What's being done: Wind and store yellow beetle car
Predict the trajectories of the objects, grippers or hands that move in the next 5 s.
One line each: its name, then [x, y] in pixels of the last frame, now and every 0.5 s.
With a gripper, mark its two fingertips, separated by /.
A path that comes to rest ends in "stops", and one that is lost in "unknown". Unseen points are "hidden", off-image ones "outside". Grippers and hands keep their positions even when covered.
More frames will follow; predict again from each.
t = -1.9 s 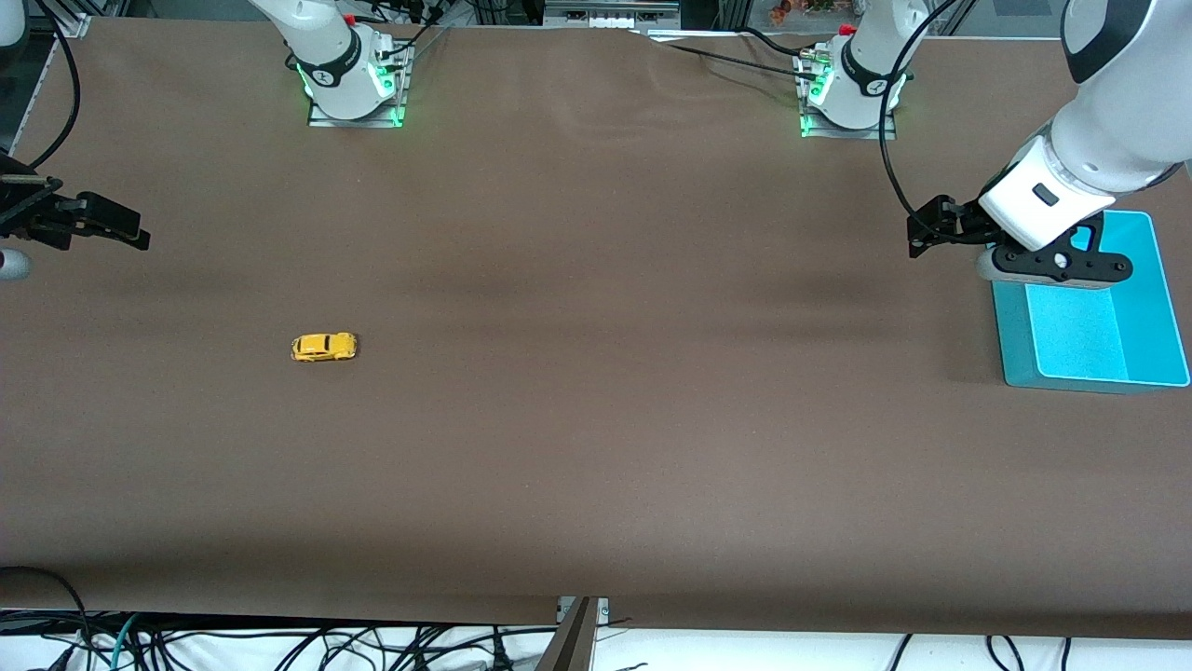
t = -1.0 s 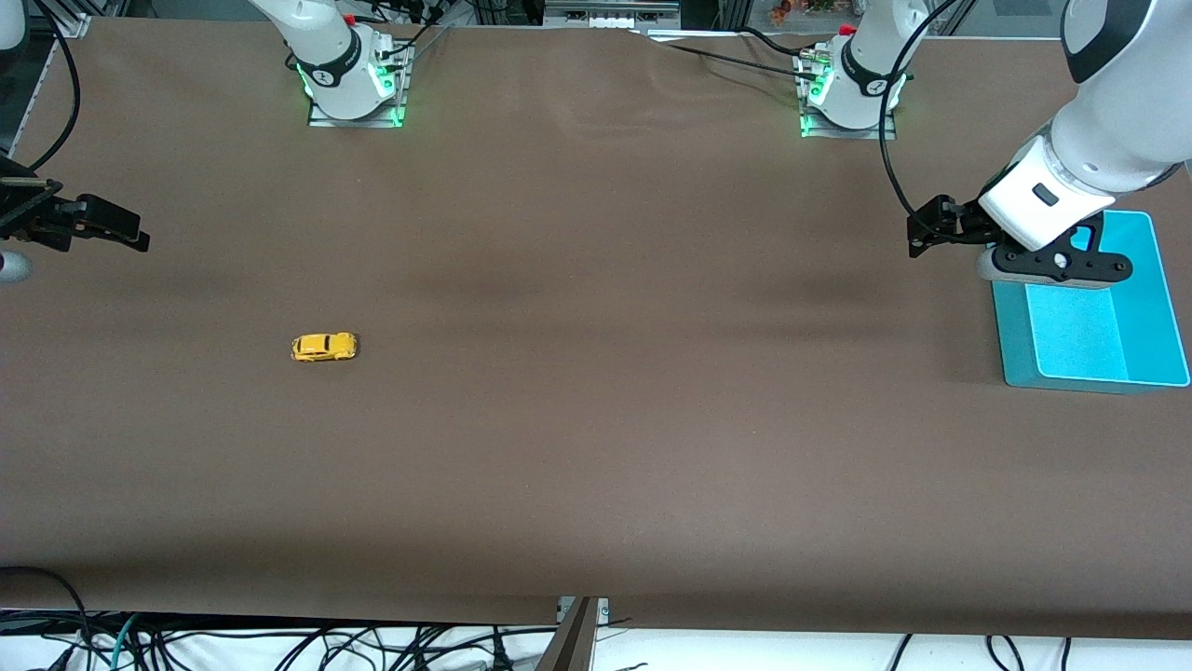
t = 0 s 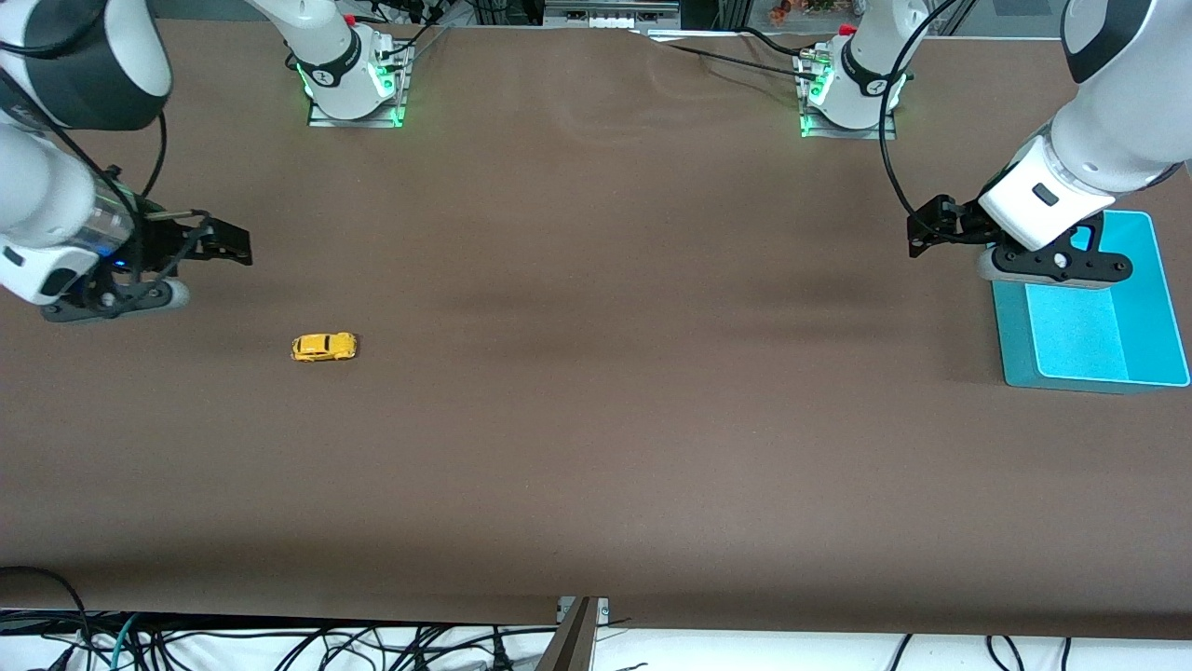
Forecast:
yellow beetle toy car: [324, 347] [324, 347] [324, 347] [324, 347] [324, 347] [324, 347] [324, 348] [324, 348] [281, 352] [237, 354] [284, 351]
robot's right gripper: [176, 268]/[244, 258] [227, 307]/[280, 273] [263, 357]/[289, 306] [300, 371]/[312, 321] [309, 370]/[316, 323] [310, 370]/[314, 325] [315, 361]/[316, 335] [314, 358]/[316, 339] [286, 359]/[288, 341] [221, 361]/[225, 343] [228, 364]/[232, 341]

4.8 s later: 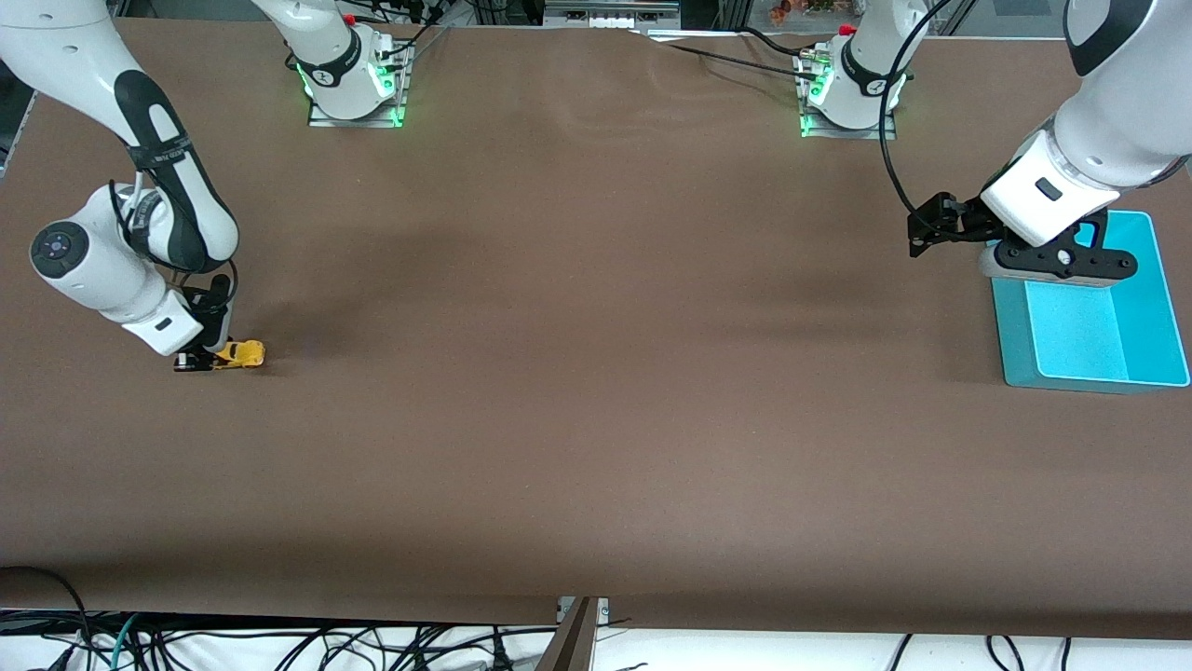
yellow beetle toy car: [233, 354] [393, 345] [553, 337] [743, 325] [874, 313] [963, 306] stops
robot's left gripper: [916, 248]/[987, 256] [916, 249]/[987, 256] [916, 249]/[987, 256] [916, 249]/[987, 256] [916, 249]/[987, 256] [923, 245]/[993, 251] [955, 254]/[1023, 274] [989, 260]/[1043, 296] [995, 266]/[1030, 310] [966, 277]/[990, 321] [956, 287]/[976, 329]
robot's right gripper: [223, 362]/[227, 342] [234, 384]/[238, 340] [229, 392]/[234, 345] [213, 398]/[230, 348] [216, 390]/[250, 341] [224, 349]/[275, 314] [198, 296]/[260, 275] [151, 267]/[220, 248] [75, 254]/[152, 242] [56, 241]/[134, 234] [83, 243]/[158, 239]

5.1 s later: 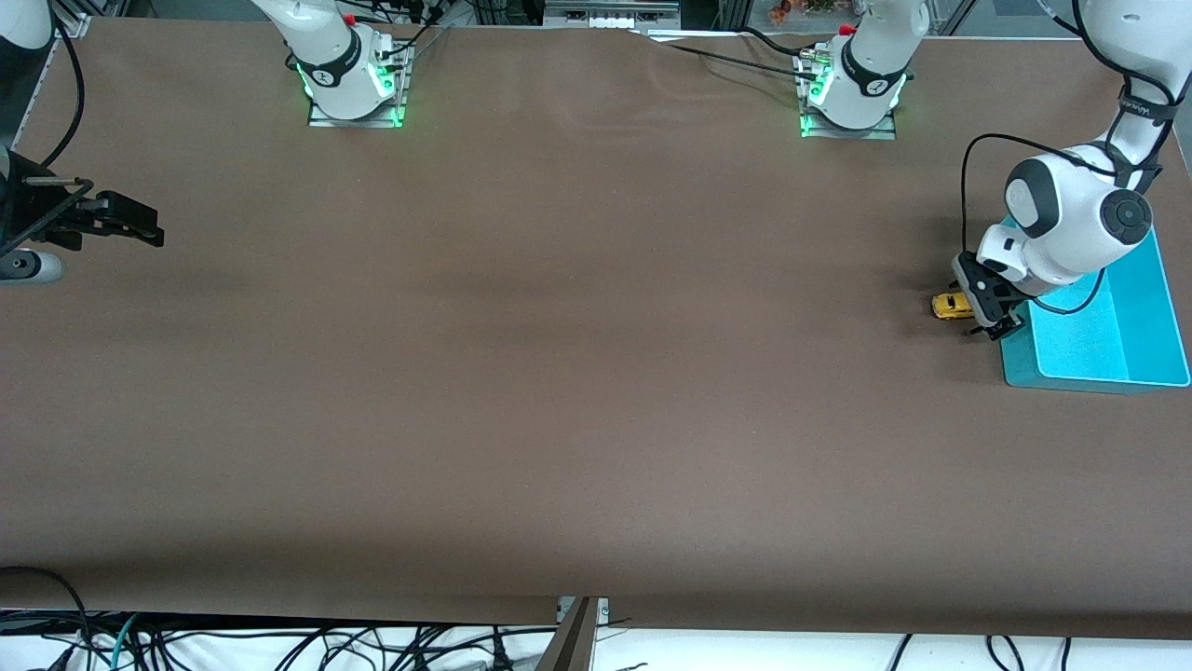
yellow beetle toy car: [963, 306] [960, 309] [956, 311] [941, 310] [1030, 283] [1084, 278] [1073, 281] [1060, 283] [1060, 283] hidden hidden
robot's left gripper: [954, 288]/[975, 330] [953, 290]/[969, 326] [950, 302]/[957, 323] [929, 300]/[932, 324] [1027, 272]/[1029, 299] [1091, 263]/[1093, 287] [1058, 272]/[1059, 294] [1073, 262]/[1076, 305] [1138, 254]/[1141, 310] [1077, 273]/[1093, 334] [988, 284]/[1023, 340]

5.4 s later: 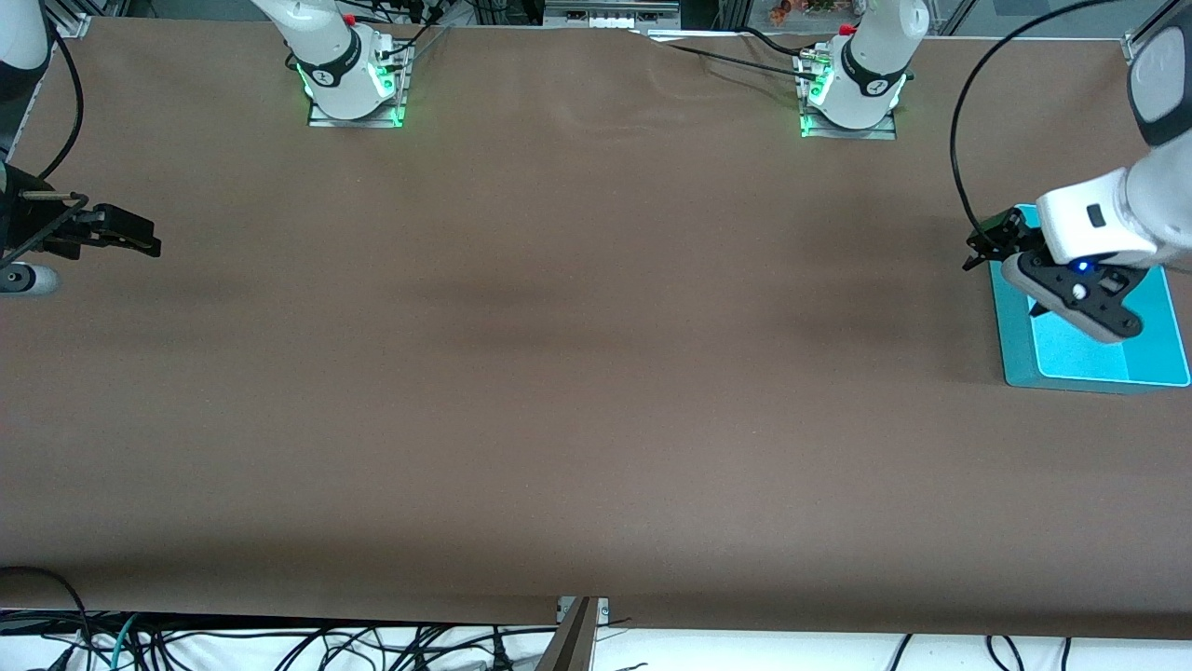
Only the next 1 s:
robot's left gripper: [970, 265]/[1031, 306] [975, 241]/[1047, 249] [993, 244]/[1062, 247]

